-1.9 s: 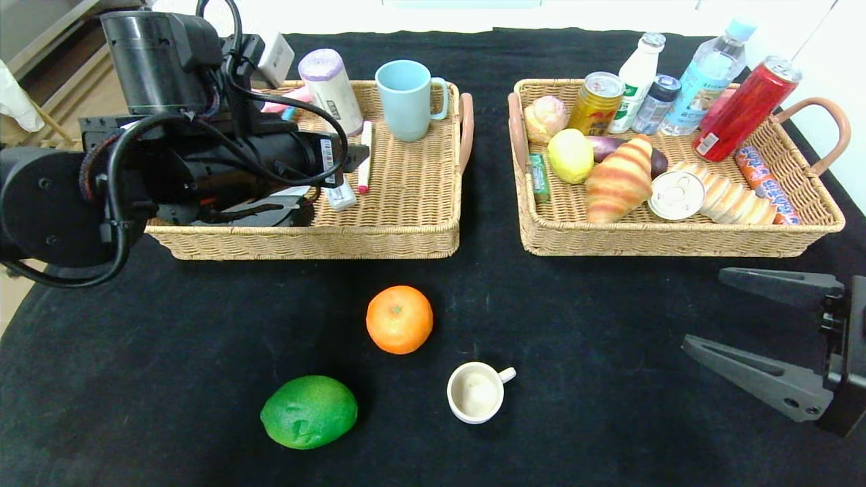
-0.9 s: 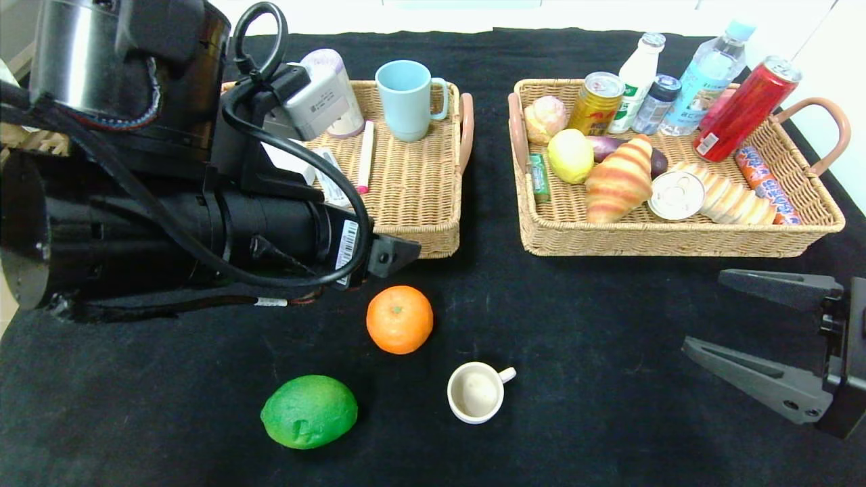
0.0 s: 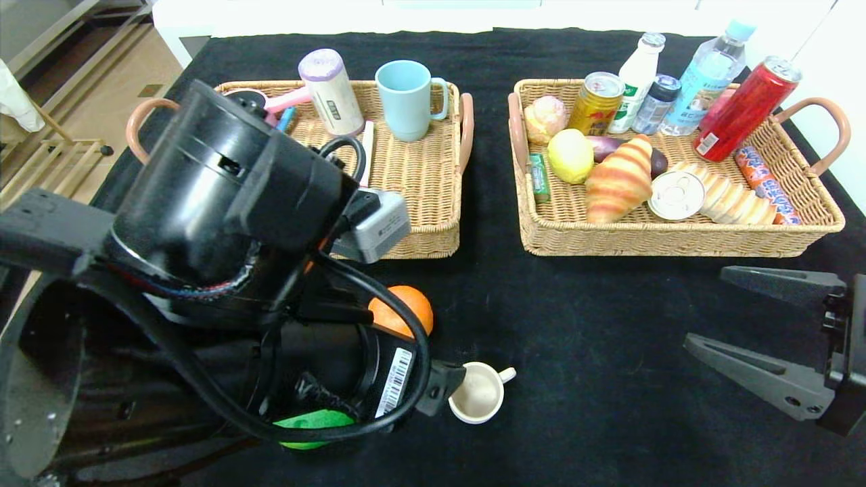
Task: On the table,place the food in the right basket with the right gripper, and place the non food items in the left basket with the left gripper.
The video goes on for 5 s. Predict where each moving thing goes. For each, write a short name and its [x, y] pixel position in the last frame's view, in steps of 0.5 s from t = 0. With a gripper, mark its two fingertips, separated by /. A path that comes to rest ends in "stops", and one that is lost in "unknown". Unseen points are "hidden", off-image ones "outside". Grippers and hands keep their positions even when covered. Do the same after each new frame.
robot's left gripper: [364, 331]/[454, 369] [377, 366]/[476, 396] [387, 387]/[486, 414] [394, 388]/[490, 412] [391, 388]/[486, 412] [393, 381]/[487, 401] [394, 382]/[485, 400] [400, 382]/[479, 397] [433, 388]/[441, 390] stops

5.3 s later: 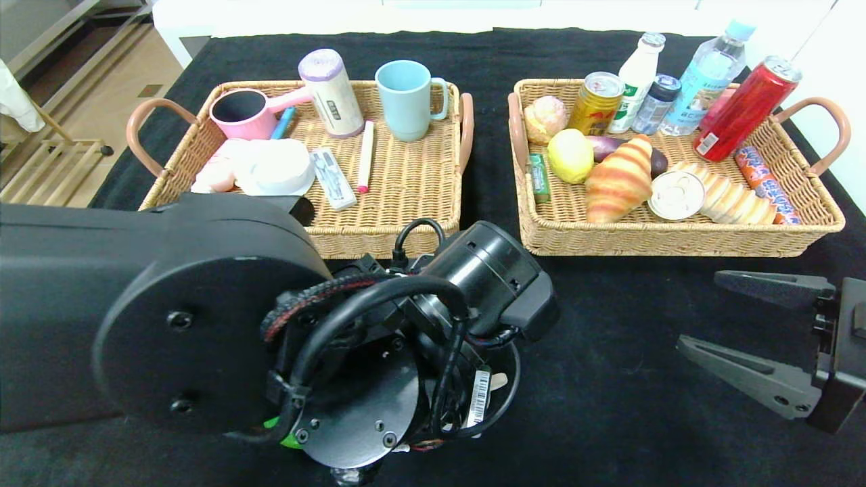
small cream cup: [474, 394] [465, 376] [446, 345] [416, 295] [397, 242] [378, 210] [368, 190] [357, 170] [349, 154] stops
robot's left gripper: [432, 385]/[437, 386] [419, 368]/[425, 369] [402, 338]/[408, 339] [370, 284]/[375, 285] [355, 239]/[360, 239] [336, 206]/[342, 206] [317, 188]/[322, 188] [309, 161]/[314, 161] [318, 152]/[322, 152] [318, 153]/[326, 153] [299, 154]/[345, 154]

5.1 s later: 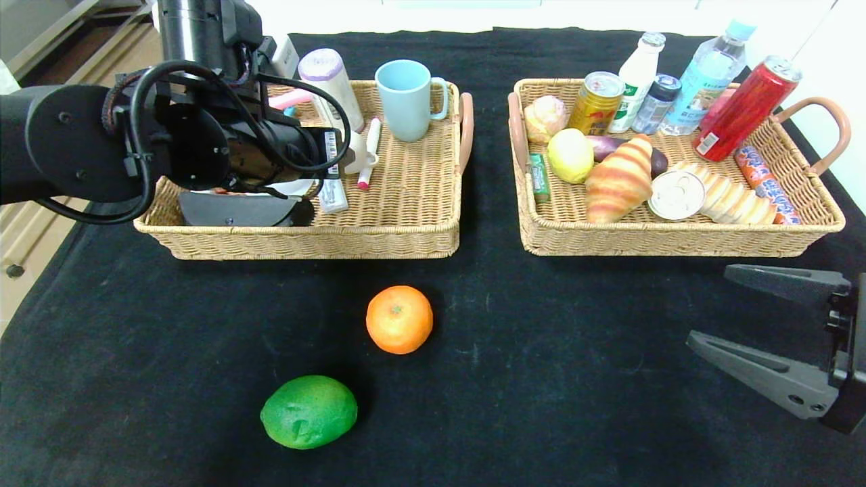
robot's left gripper: [296, 154]/[346, 154] [282, 176]/[351, 179] [265, 219]/[346, 231] [260, 293]/[342, 320] [250, 344]/[330, 386] [253, 379]/[330, 430] [261, 388]/[336, 440] [268, 393]/[343, 442] [270, 398]/[345, 445] [273, 402]/[347, 448] [281, 407]/[343, 444]

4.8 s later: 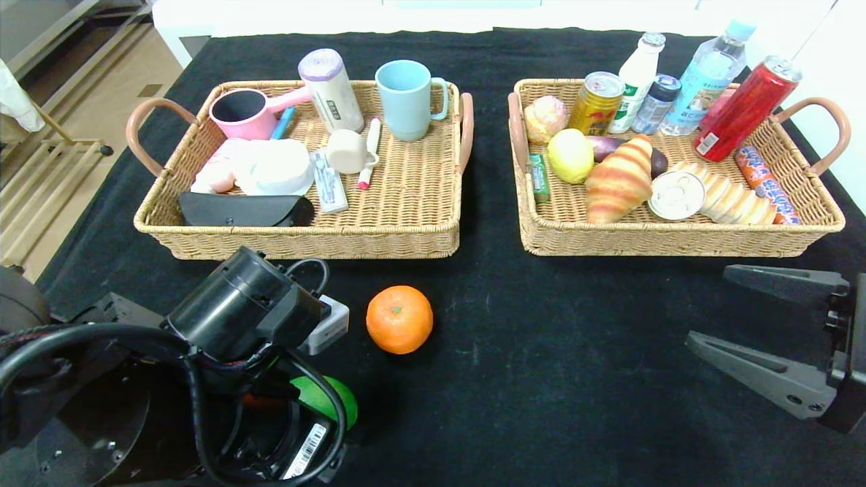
green lime: [309, 411] [315, 409] [321, 407] [317, 410] [331, 384] [393, 356] [477, 344] [530, 342] [570, 341] [575, 338] [582, 323]
robot's left gripper: [274, 403]/[349, 448] [288, 410]/[337, 439] [288, 412]/[336, 440] [282, 416]/[329, 444] [297, 393]/[345, 422] [360, 363]/[410, 394] [441, 350]/[496, 381] [504, 346]/[559, 374] [530, 346]/[584, 372] [536, 342]/[589, 368] [542, 325]/[594, 347]
robot's right gripper: [696, 336]/[732, 273] [696, 336]/[732, 273] [695, 337]/[730, 275] [695, 337]/[730, 274] [696, 337]/[731, 274] [714, 304]/[754, 249] [754, 267]/[799, 219] [777, 251]/[823, 205] stops

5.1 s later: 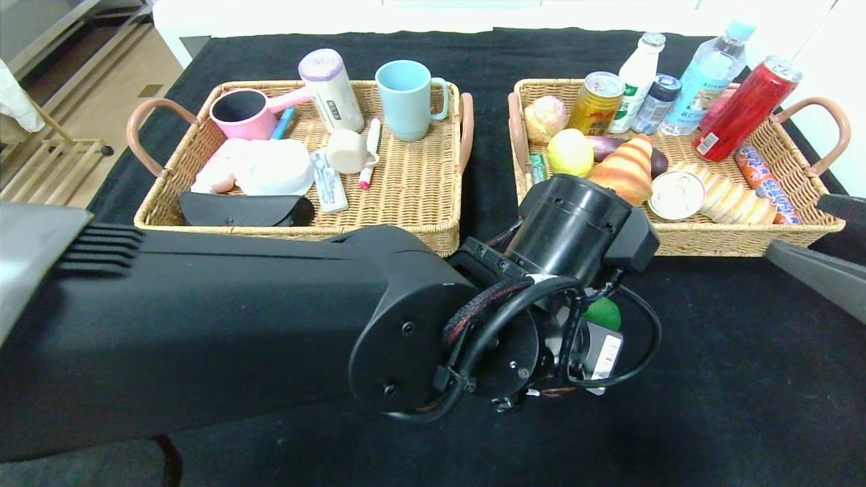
robot's left gripper: [545, 322]/[597, 343] [555, 320]/[606, 340] [551, 324]/[606, 345] [541, 320]/[615, 349] [524, 308]/[611, 343] [440, 289]/[527, 325] [356, 282]/[445, 302] [347, 294]/[431, 300] [357, 311]/[436, 317] [372, 316]/[427, 320] [374, 316]/[427, 321]
robot's right gripper: [776, 247]/[826, 203] [779, 244]/[830, 201] [776, 246]/[826, 203] [777, 247]/[827, 204] [793, 244]/[843, 198] [792, 246]/[842, 200] [783, 251]/[833, 205] [779, 255]/[827, 209] stops

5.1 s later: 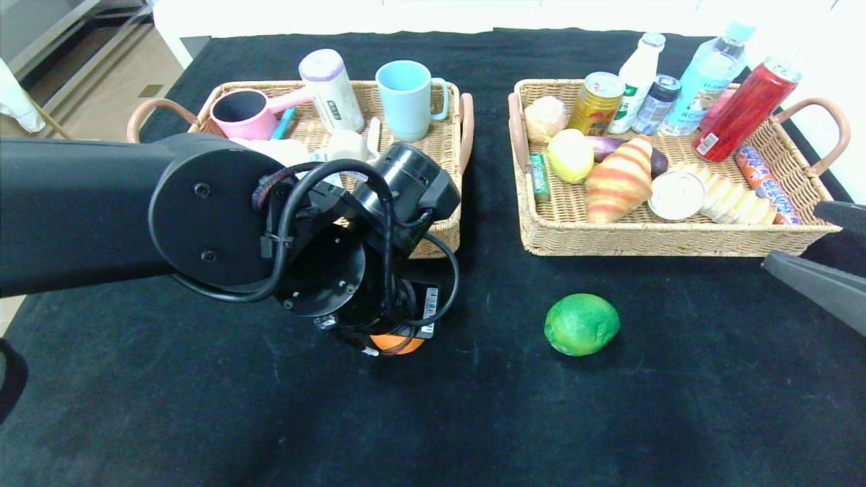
orange: [398, 321] [404, 323] [457, 325] hidden hidden hidden hidden hidden hidden hidden hidden
robot's left gripper: [374, 317]/[427, 321] [376, 316]/[430, 322] [430, 324]/[494, 341] [511, 360]/[579, 387] [556, 376]/[625, 404] [573, 370]/[642, 395] [583, 365]/[650, 388] [595, 368]/[665, 391] [605, 372]/[676, 400] [622, 377]/[692, 410] [619, 379]/[689, 413]
robot's right gripper: [775, 257]/[822, 210] [778, 257]/[826, 209] [800, 253]/[850, 214] [822, 235]/outside [829, 232]/outside [832, 230]/outside [834, 225]/outside [848, 218]/outside outside stops

